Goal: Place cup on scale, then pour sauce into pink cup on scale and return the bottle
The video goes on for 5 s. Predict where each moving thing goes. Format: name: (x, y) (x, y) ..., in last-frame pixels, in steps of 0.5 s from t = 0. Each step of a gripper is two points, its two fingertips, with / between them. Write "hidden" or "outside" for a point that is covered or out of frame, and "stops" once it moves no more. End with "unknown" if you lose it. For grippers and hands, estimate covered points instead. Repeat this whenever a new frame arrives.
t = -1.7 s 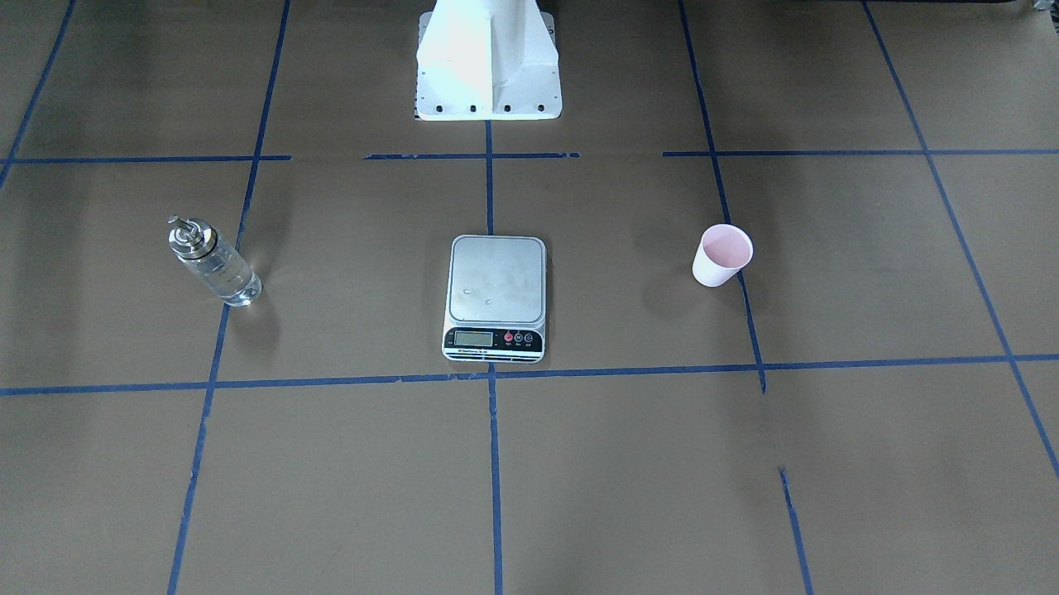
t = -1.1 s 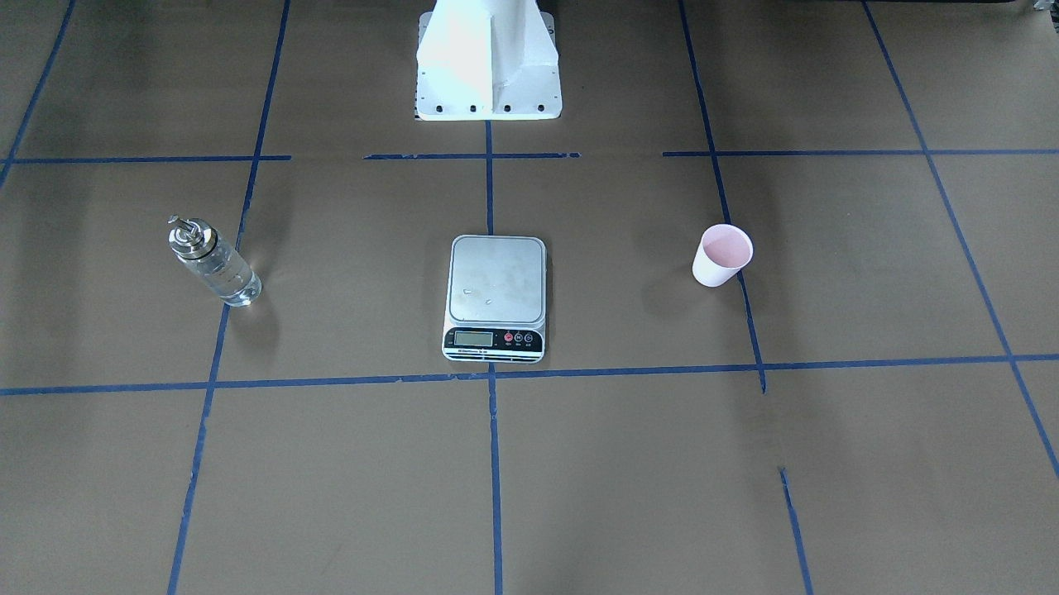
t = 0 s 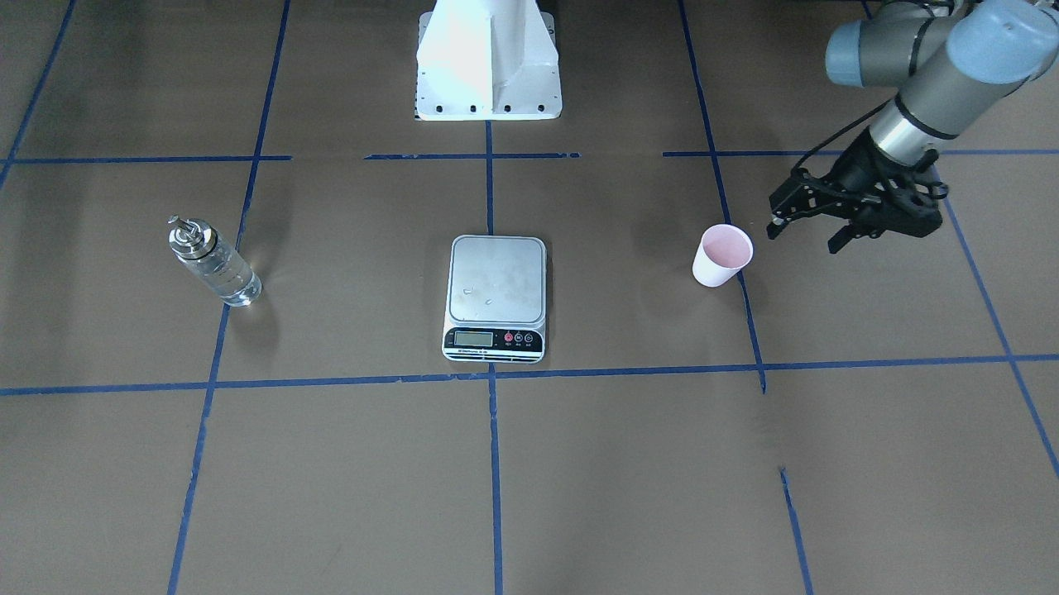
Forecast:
pink cup: (721, 256) (721, 256) (721, 256) (721, 256) (688, 251) (631, 242) (537, 263) (508, 269) (502, 267) stops
robot's left gripper: (829, 252)/(772, 237) (784, 250)/(729, 238) (773, 258)/(721, 248) (757, 259)/(721, 253) (731, 254)/(729, 254) (659, 246)/(657, 246) (553, 257)/(551, 257) (520, 268)/(518, 268) (517, 262)/(515, 262) (530, 257)/(498, 258) (522, 227)/(482, 224)

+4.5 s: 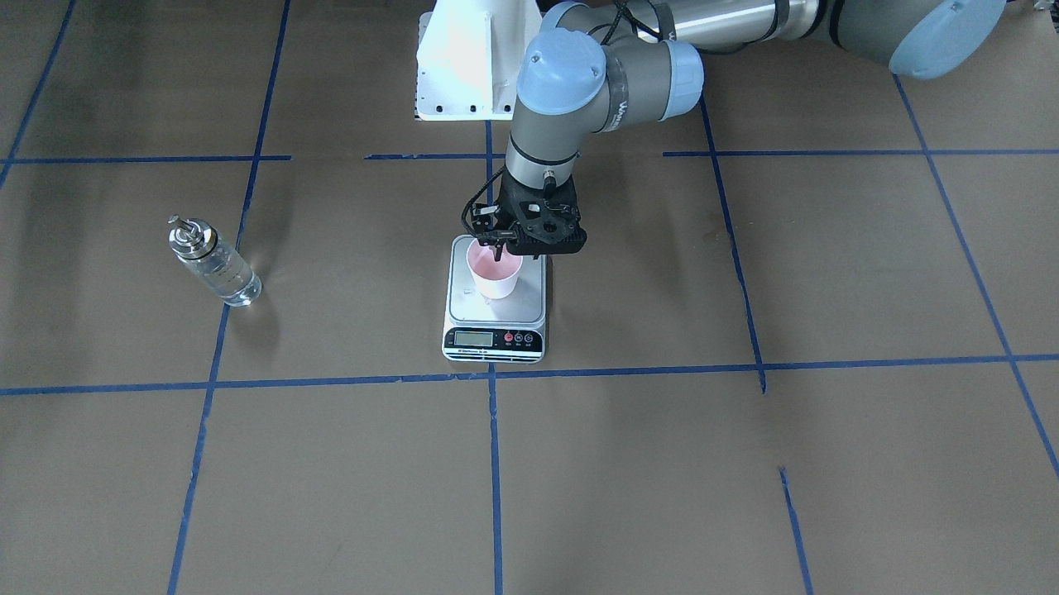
robot's left gripper: (530, 256)/(497, 257) (523, 225)/(483, 221) (530, 212)/(487, 206) (543, 209)/(500, 202) (590, 208)/(548, 202) (613, 212)/(571, 206) (621, 219)/(580, 214) (628, 228)/(587, 224) stops
robot's right gripper: outside outside (53, 231)/outside (154, 196)/(106, 229) (228, 202)/(182, 226) (246, 217)/(192, 234) (251, 233)/(190, 242) (252, 251)/(190, 257) (253, 265)/(192, 268) (256, 277)/(195, 279) (255, 281)/(194, 282)

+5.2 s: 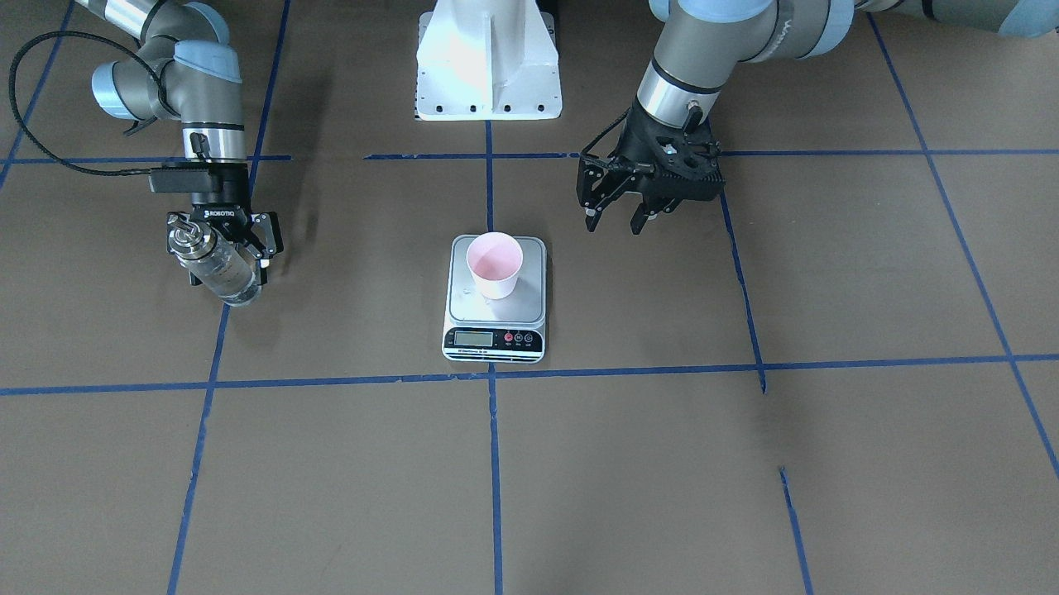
clear glass bottle with metal spout: (215, 263) (216, 263) (220, 258) (242, 247) (329, 249) (364, 247) (375, 250) (381, 257) stops
robot's left gripper: (631, 232)/(589, 228) (633, 233)/(591, 230) (633, 233)/(591, 230) (633, 233)/(592, 230) (665, 237)/(622, 231) (686, 240)/(642, 234) stops
robot's right gripper: (260, 285)/(200, 286) (258, 289)/(202, 289) (249, 293)/(206, 292) (272, 282)/(225, 283) (348, 284)/(302, 281) (378, 274)/(334, 269) (383, 278)/(342, 275) (391, 283)/(352, 281) (371, 287)/(340, 285) (362, 286)/(337, 284) (361, 284)/(341, 281)

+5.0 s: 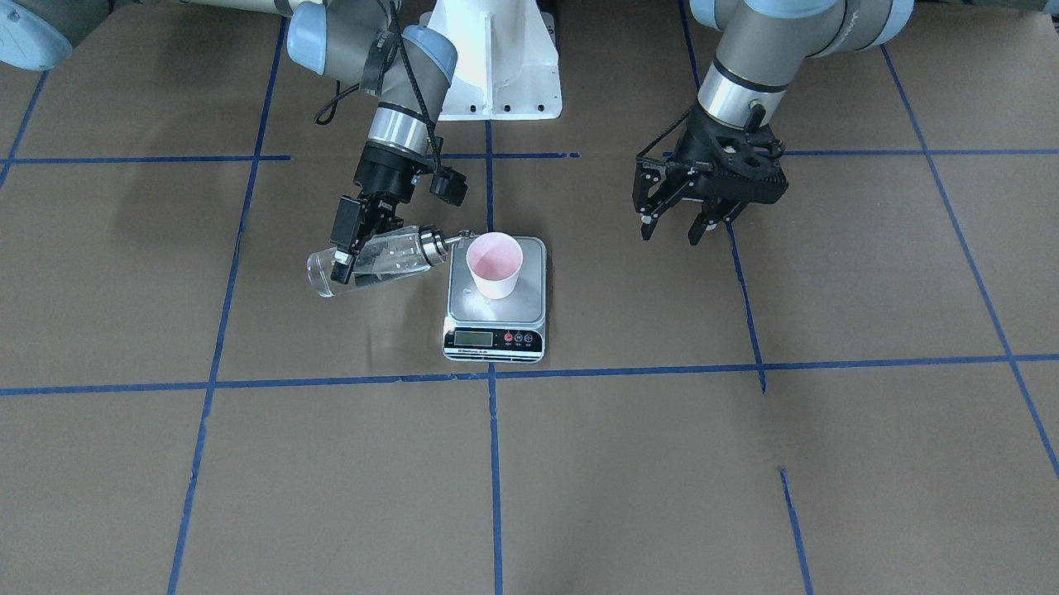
robot's right gripper: (362, 284)/(341, 281) (357, 287)/(343, 285) (360, 289)/(348, 288) (358, 295)/(352, 293) (358, 298)/(360, 295) (356, 300)/(367, 296) (358, 298)/(370, 293) (362, 295)/(365, 288) (365, 303)/(352, 299) (399, 300)/(368, 301) (390, 302)/(347, 308)

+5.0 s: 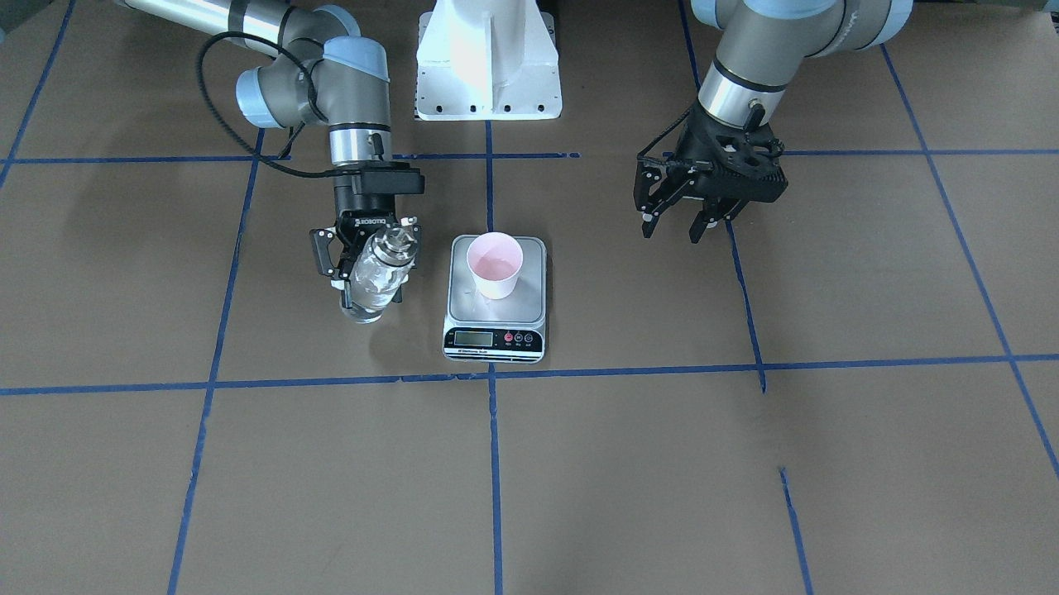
clear glass bottle with metal spout: (379, 273) (322, 275) (265, 277) (209, 279) (209, 276) (215, 273) (219, 269) stops
robot's left gripper: (690, 240)/(646, 235) (690, 241)/(646, 236) (690, 241)/(646, 235) (689, 240)/(646, 235) (689, 241)/(646, 235) (689, 241)/(646, 235) (689, 241)/(645, 236) (690, 242)/(645, 236) (690, 241)/(646, 235) (693, 241)/(649, 236) (746, 254)/(700, 243)
robot's right gripper: (394, 301)/(351, 307) (327, 307)/(281, 314) (267, 303)/(222, 309) (243, 307)/(202, 310) (245, 309)/(203, 311) (252, 303)/(210, 305) (255, 300)/(213, 301) (257, 294)/(208, 297) (261, 275)/(202, 278) (261, 242)/(202, 248) (221, 220)/(161, 226)

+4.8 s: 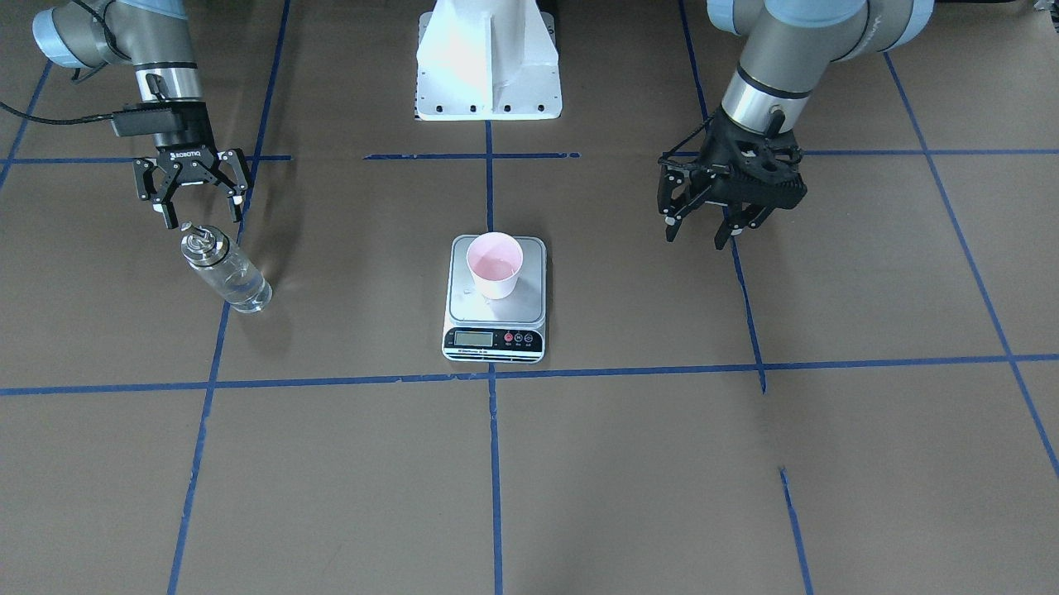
robot's left gripper: (714, 246)/(669, 239) (827, 262)/(779, 247) (963, 285)/(910, 266) outside/(1016, 260) outside outside outside outside outside outside outside
robot's right gripper: (237, 224)/(177, 231) (184, 225)/(122, 233) (56, 248)/outside outside outside outside outside outside outside outside outside

